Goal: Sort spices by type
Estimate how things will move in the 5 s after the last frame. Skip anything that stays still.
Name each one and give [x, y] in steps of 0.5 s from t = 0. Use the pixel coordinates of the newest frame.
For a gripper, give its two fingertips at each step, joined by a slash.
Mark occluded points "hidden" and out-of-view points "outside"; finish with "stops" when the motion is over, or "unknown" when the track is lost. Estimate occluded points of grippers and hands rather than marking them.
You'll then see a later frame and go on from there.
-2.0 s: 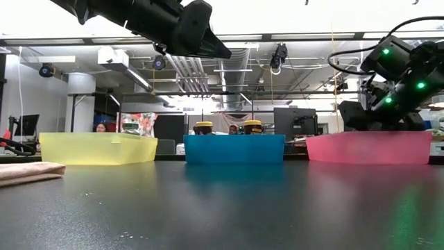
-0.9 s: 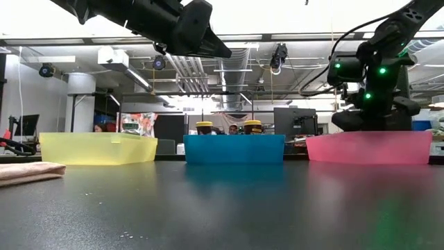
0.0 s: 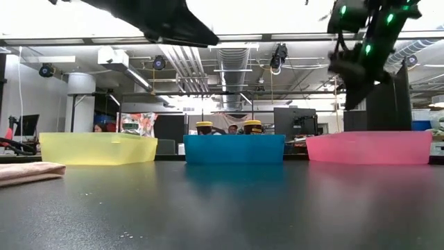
left gripper: [219, 43]/[216, 40] [184, 13]/[183, 26] [213, 14]/[211, 19] [244, 3]/[240, 6] [236, 0]/[231, 0] [235, 0]/[230, 0] [235, 0]/[229, 0] [234, 0]/[229, 0] [239, 0]/[234, 0] [251, 1]/[245, 5] [239, 22]/[230, 39]
right gripper: [347, 110]/[354, 105] [387, 59]/[392, 57] [412, 11]/[417, 13] outside outside outside outside outside outside [418, 33]/[422, 34] [311, 45]/[308, 37]

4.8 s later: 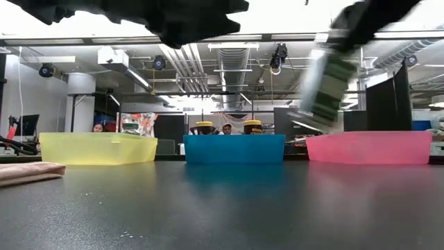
glass spice jar with green label: [325, 84] [244, 56] [234, 50] [232, 42] hidden hidden hidden [221, 2] [246, 33] [251, 40] [250, 40]
left gripper: [248, 6]/[239, 28] [222, 53]/[210, 62] [226, 70]/[215, 73] [224, 73]/[216, 75] [215, 40]/[212, 37] [209, 6]/[208, 2] [218, 3]/[211, 11] [227, 1]/[214, 20] [215, 0]/[210, 5] [221, 3]/[219, 9] [232, 7]/[230, 15]
right gripper: [338, 50]/[330, 37] [259, 34]/[265, 37] [246, 28]/[253, 32] [243, 20]/[254, 29] [249, 9]/[258, 14] [252, 0]/[259, 0] [236, 0]/[243, 0] [220, 0]/[227, 0] [240, 38]/[253, 40] [243, 48]/[257, 50] [242, 48]/[256, 50]

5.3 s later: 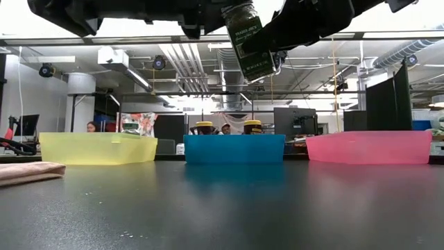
glass spice jar with green label: [250, 40] [232, 50] [204, 58] [145, 65] [129, 82] [119, 90] [110, 105] [106, 119] [109, 129] [111, 137] [109, 139]
left gripper: [245, 2]/[240, 12] [240, 16]/[224, 25] [220, 29]/[198, 36] [152, 44]/[137, 47] [132, 62]/[117, 66] [127, 70]/[113, 73] [118, 86]/[104, 88] [113, 101]/[99, 102] [116, 111]/[102, 112] [118, 119]/[104, 120] [117, 121]/[102, 122]
right gripper: [242, 49]/[257, 50] [250, 43]/[254, 51] [259, 44]/[257, 55] [271, 65]/[274, 70] [271, 63]/[273, 67] [271, 66]/[274, 70] [271, 67]/[274, 71] [271, 70]/[273, 74] [272, 74]/[275, 77] [273, 77]/[276, 81] [274, 79]/[277, 83]

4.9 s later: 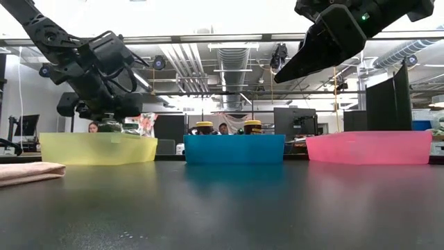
left gripper: [117, 121]/[102, 122] [117, 122]/[101, 123] [124, 124]/[99, 124] [130, 110]/[105, 110] [146, 80]/[128, 80] [159, 55]/[152, 55] [153, 46]/[149, 47] stops
right gripper: [274, 79]/[277, 83] [275, 81]/[277, 84] [275, 81]/[277, 84] [276, 81]/[278, 85] [278, 83]/[282, 89] [305, 68]/[311, 77] [359, 26]/[369, 35] outside outside outside outside

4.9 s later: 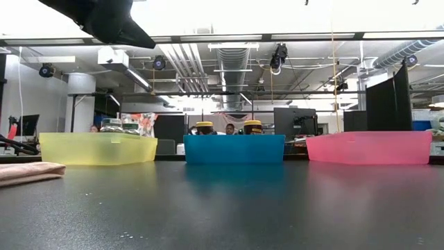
brown spice jar with yellow lid: hidden hidden [407, 65] [343, 76] [251, 94] [234, 106] [242, 116] [245, 128] [239, 137] [237, 140] [237, 140]
right gripper: outside outside [390, 40]/[413, 36] [330, 56]/[350, 53] [245, 80]/[260, 78] [228, 92]/[243, 91] [235, 104]/[250, 102] [236, 118]/[250, 114] [228, 126]/[244, 122] [228, 118]/[242, 115] [249, 101]/[255, 99]

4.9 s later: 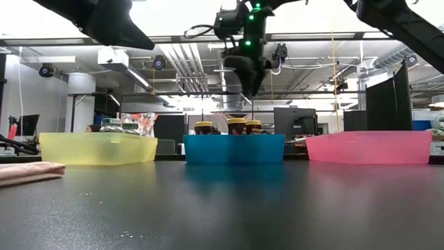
left gripper: [155, 47]/[151, 48] [155, 50]/[152, 51] [156, 49]/[153, 49] [156, 48]/[153, 49] [156, 47]/[153, 48] [156, 47]/[153, 48] [156, 47]/[153, 48] [162, 45]/[156, 47] [176, 40]/[163, 44] [172, 33]/[163, 40] [159, 27]/[158, 36]
right gripper: [247, 98]/[253, 96] [259, 114]/[262, 112] [248, 130]/[250, 127] [247, 132]/[250, 129] [247, 135]/[250, 132] [243, 132]/[246, 130] [242, 131]/[245, 129] [247, 113]/[250, 111] [250, 60]/[254, 62] [271, 33]/[275, 37] [298, 26]/[302, 29]

